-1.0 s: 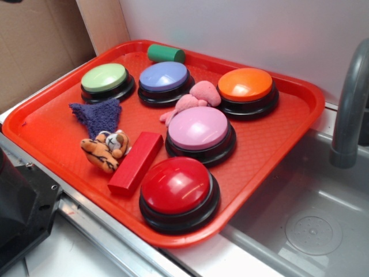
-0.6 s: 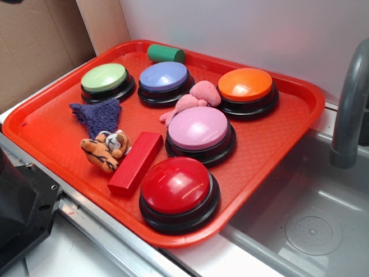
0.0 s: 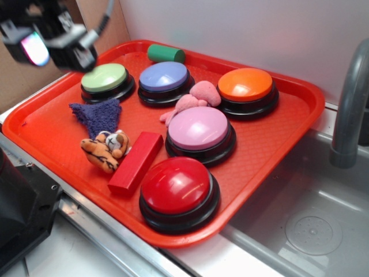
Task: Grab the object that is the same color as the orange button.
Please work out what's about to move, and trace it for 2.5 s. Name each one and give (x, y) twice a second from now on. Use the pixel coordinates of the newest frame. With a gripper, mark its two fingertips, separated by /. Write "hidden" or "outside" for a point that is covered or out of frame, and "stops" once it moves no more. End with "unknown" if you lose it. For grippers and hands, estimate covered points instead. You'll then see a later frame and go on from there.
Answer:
orange plush tiger: (105, 151) (106, 151) (106, 152) (106, 152) (85, 111) (64, 69)
robot's right gripper: (48, 68)/(85, 70) (76, 134)/(112, 133) (86, 158)/(123, 157) (102, 159)/(126, 159) (87, 134)/(106, 135) (39, 57)/(59, 59)

